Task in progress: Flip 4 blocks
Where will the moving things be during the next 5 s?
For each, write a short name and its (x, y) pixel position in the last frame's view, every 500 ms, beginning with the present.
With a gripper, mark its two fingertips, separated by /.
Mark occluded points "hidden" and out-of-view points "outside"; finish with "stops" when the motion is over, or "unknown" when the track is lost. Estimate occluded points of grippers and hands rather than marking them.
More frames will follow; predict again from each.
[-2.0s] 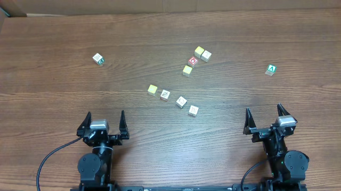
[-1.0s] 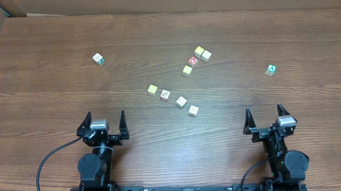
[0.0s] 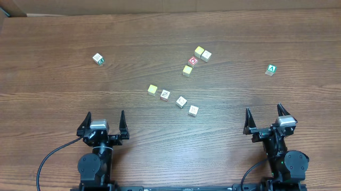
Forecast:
robot's left gripper: (93, 113)/(121, 112) (93, 113)/(121, 112) (92, 113)/(121, 112) (97, 115)/(124, 114) (105, 94)/(132, 95) (121, 84)/(146, 82) (123, 89)/(147, 86) (124, 90)/(148, 86) (126, 92)/(150, 87) stops
robot's right gripper: (248, 109)/(277, 105) (248, 109)/(277, 105) (248, 109)/(277, 105) (242, 111)/(270, 103) (235, 108)/(261, 97) (206, 117)/(225, 111) (191, 127)/(210, 128) (191, 114)/(212, 120) (188, 112)/(205, 117) (188, 106)/(200, 112) (187, 106)/(198, 112)

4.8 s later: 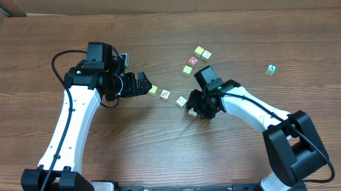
white block with letter B: (193, 111) (192, 111) (196, 114) (200, 116) hidden hidden hidden hidden (214, 150) stops
robot's left gripper: (126, 92)/(150, 86) (126, 92)/(150, 86) (126, 92)/(150, 86) (126, 92)/(150, 86) (125, 96)/(148, 90) (124, 96)/(148, 90) (124, 97)/(148, 91) (124, 97)/(148, 91) (138, 95)/(157, 94) (175, 96)/(191, 105) (177, 98)/(188, 106)
robot's right gripper: (187, 106)/(198, 112) (187, 106)/(197, 110) (188, 109)/(193, 112) (198, 115)/(205, 116) (207, 133)/(213, 133) (211, 151)/(218, 151) (209, 151)/(219, 152) (209, 144)/(227, 145) (194, 102)/(226, 105) (212, 111)/(245, 113) (206, 119)/(237, 120)

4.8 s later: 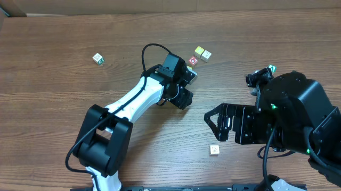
white block with curved drawing: hidden hidden (180, 98) (185, 115) (191, 133) (196, 151) (200, 150) (202, 151) hidden (205, 151) (206, 152)
robot's left gripper: (178, 94)/(190, 102) (177, 98)/(186, 104) (179, 94)/(182, 95) (168, 93)/(171, 94) (172, 134)/(175, 135) (194, 148)/(198, 148) (199, 147)/(202, 147) (199, 150)/(205, 150) (197, 150)/(207, 149) (203, 149)/(212, 150) (199, 143)/(210, 143)
robot's right gripper: (207, 118)/(239, 119) (205, 119)/(236, 120) (201, 115)/(233, 117) (222, 93)/(253, 104) (237, 87)/(265, 103) (235, 88)/(262, 103) (235, 90)/(263, 104) (235, 90)/(263, 104) stops

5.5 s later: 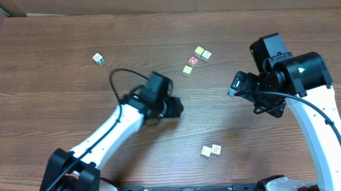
white block with leaf drawing: hidden hidden (165, 95) (165, 96) (166, 98) (165, 99) (165, 100) (164, 102) (161, 100) (161, 100) hidden
robot's left gripper: (167, 110)/(182, 109) (156, 93)/(173, 93) (164, 90)/(176, 92) (162, 91)/(174, 93) (161, 94)/(170, 96) (161, 96)/(169, 98) (164, 97)/(166, 98) (164, 98)/(165, 98) (161, 90)/(166, 91) (159, 98)/(167, 102) (155, 101)/(164, 105)
robot's right gripper: (233, 94)/(262, 107) (212, 106)/(243, 115) (210, 107)/(241, 117) (210, 109)/(241, 118) stops

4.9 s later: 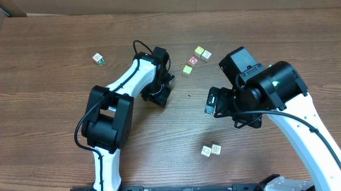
white block with leaf drawing: hidden hidden (160, 101) (162, 102) (162, 102) (163, 101) (164, 98) (170, 115) (180, 131) (191, 145) (197, 151)
robot's left gripper: (155, 101)/(164, 105) (156, 102)/(162, 105) (160, 99)/(166, 102) (160, 98)/(167, 102) (160, 98)/(168, 102) (163, 100)/(165, 101) (165, 98)/(167, 99) (167, 104)/(169, 105) (190, 138)/(193, 139) (190, 143)/(192, 144) (196, 149)/(199, 150)
robot's right gripper: (209, 110)/(240, 119) (208, 110)/(239, 119) (208, 110)/(239, 119) (208, 110)/(239, 119) (208, 110)/(239, 119) (208, 110)/(239, 119) (210, 107)/(241, 116) (234, 92)/(263, 107) (238, 94)/(267, 108) stops

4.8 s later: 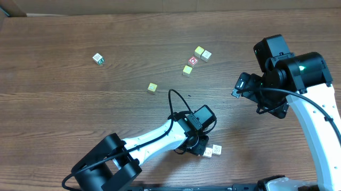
robot's left gripper: (196, 149)/(199, 150) (195, 147)/(197, 147) (187, 144)/(198, 146) (189, 143)/(200, 145) (189, 131)/(203, 134) (149, 89)/(167, 91) (143, 86)/(160, 89) (149, 87)/(159, 89) (150, 87)/(158, 88) stops

